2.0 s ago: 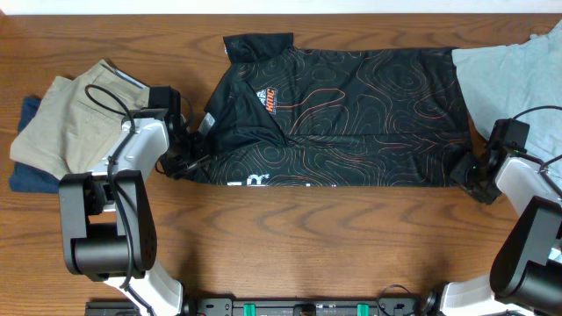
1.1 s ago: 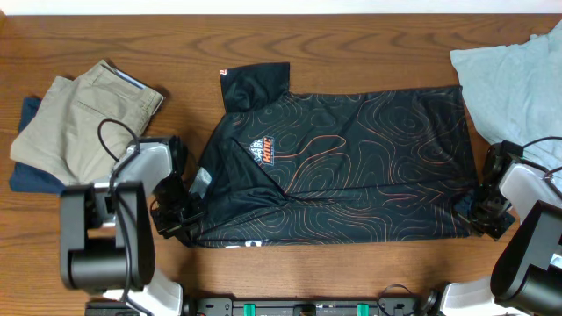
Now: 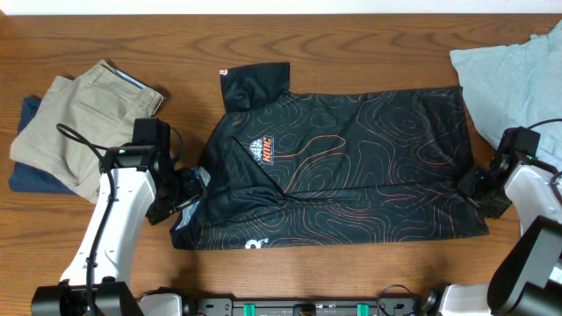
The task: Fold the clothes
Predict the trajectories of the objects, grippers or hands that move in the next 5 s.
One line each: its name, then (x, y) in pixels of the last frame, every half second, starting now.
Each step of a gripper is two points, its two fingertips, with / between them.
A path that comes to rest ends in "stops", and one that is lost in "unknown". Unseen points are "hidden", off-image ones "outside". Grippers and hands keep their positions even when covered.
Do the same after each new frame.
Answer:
robot's left gripper: (170, 209)/(202, 194) (170, 209)/(202, 194) (170, 209)/(202, 194) (171, 207)/(202, 192) (196, 171)/(225, 159) (227, 187)/(254, 178) (258, 191)/(259, 191) (284, 204)/(290, 199) (237, 190)/(254, 179) (227, 196)/(244, 190) (244, 199)/(250, 198)
robot's right gripper: (462, 193)/(477, 205) (466, 196)/(466, 196) (470, 191)/(470, 191) (471, 171)/(482, 181) (457, 192)/(467, 201) stops

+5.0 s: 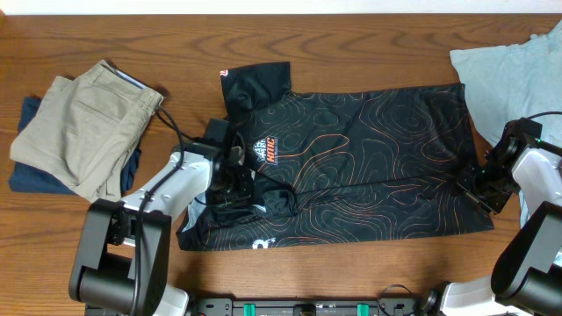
robot's left gripper: (244, 199)/(250, 198) (225, 189)/(226, 189) (200, 212)/(227, 203) (204, 145)/(235, 138) (207, 101)/(235, 95) (218, 86)/(239, 81) (245, 88)/(246, 88) (235, 83)/(236, 83) (234, 111)/(235, 111) (233, 118)/(234, 118) (232, 118)/(233, 118)
robot's right gripper: (453, 194)/(466, 204) (453, 194)/(466, 204) (453, 194)/(466, 204) (448, 189)/(462, 200) (434, 160)/(457, 171) (418, 160)/(441, 169) (421, 132)/(448, 140) (435, 102)/(461, 110) (443, 96)/(467, 104) (446, 87)/(467, 97) (456, 91)/(456, 92)

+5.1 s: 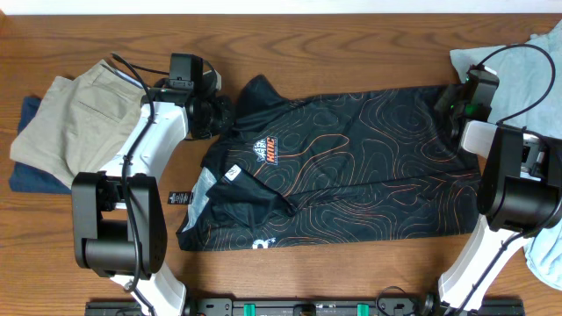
robot's left gripper: (232, 119)/(233, 119) (229, 119)/(230, 119) (228, 121)/(229, 121) (228, 121)/(229, 121) (228, 121)/(229, 121) (228, 121)/(229, 121) (228, 128)/(229, 128) (215, 138)/(216, 138) (212, 133)/(213, 132) stops
robot's right gripper: (455, 94)/(455, 94) (478, 96)/(478, 96) (472, 78)/(489, 87) (456, 88)/(471, 97) (454, 87)/(465, 93) (458, 96)/(458, 96) (481, 93)/(481, 93) (468, 86)/(481, 93) (445, 86)/(459, 92) (443, 89)/(457, 96) (446, 94)/(446, 94)

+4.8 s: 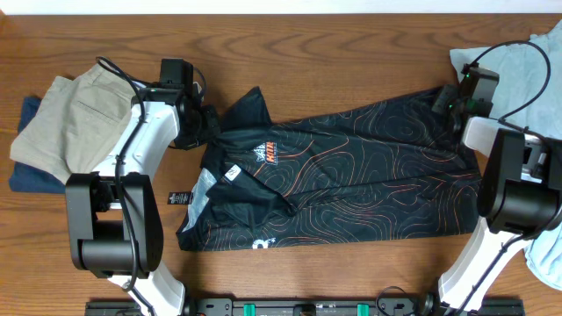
black patterned T-shirt: (338, 174) (336, 180) (334, 187) (332, 193) (334, 199) stops
robot's left gripper: (212, 133)/(213, 132) (212, 130)/(213, 130) (215, 119)/(216, 119) (209, 155)/(210, 154) (216, 190)/(217, 190) (219, 223)/(220, 223) (201, 216)/(226, 211) (202, 208)/(227, 202) stops
robot's right gripper: (440, 91)/(456, 97) (445, 95)/(445, 95) (475, 91)/(475, 91) (481, 144)/(481, 144) (494, 169)/(494, 169) (500, 190)/(500, 190) (477, 186)/(506, 199) (470, 188)/(499, 199) (465, 192)/(495, 200) (469, 200)/(474, 202) (476, 188)/(476, 188)

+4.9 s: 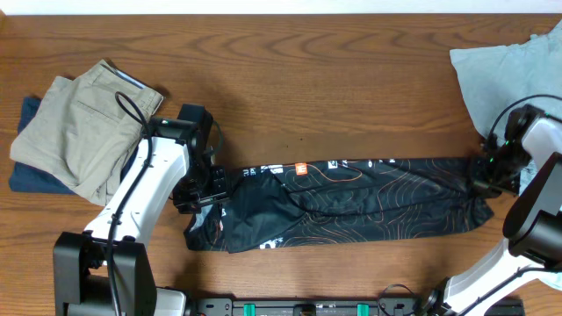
black patterned T-shirt: (338, 203) (328, 203) (317, 203) (309, 204) stops
robot's right gripper: (474, 196)/(474, 196) (441, 181)/(441, 181) (386, 184)/(386, 184) (343, 188)/(365, 184) (357, 188)/(382, 183) (352, 186)/(363, 184) (349, 179)/(349, 179) (355, 191)/(359, 190) (375, 192)/(386, 191) (377, 202)/(383, 202) (351, 208)/(352, 208)

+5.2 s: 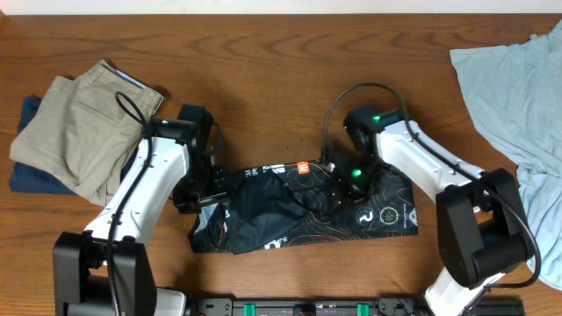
black patterned T-shirt: (307, 204) (307, 204) (307, 204) (306, 204) (294, 203) (274, 199) stops
robot's left gripper: (202, 208)/(227, 202) (199, 201)/(234, 195) (195, 209)/(230, 207) (204, 217)/(231, 215) (218, 213)/(219, 213) (172, 173)/(173, 172) (266, 184)/(268, 184) (284, 190)/(304, 193) (249, 171)/(269, 171) (177, 163)/(204, 152) (174, 165)/(201, 153)
robot's right gripper: (329, 214)/(334, 213) (350, 203)/(357, 201) (362, 191)/(375, 189) (362, 191)/(375, 189) (367, 191)/(379, 189) (392, 184)/(407, 184) (394, 184)/(409, 184) (393, 184)/(409, 184) (354, 178)/(375, 175) (267, 203)/(283, 191) (298, 223)/(313, 217)

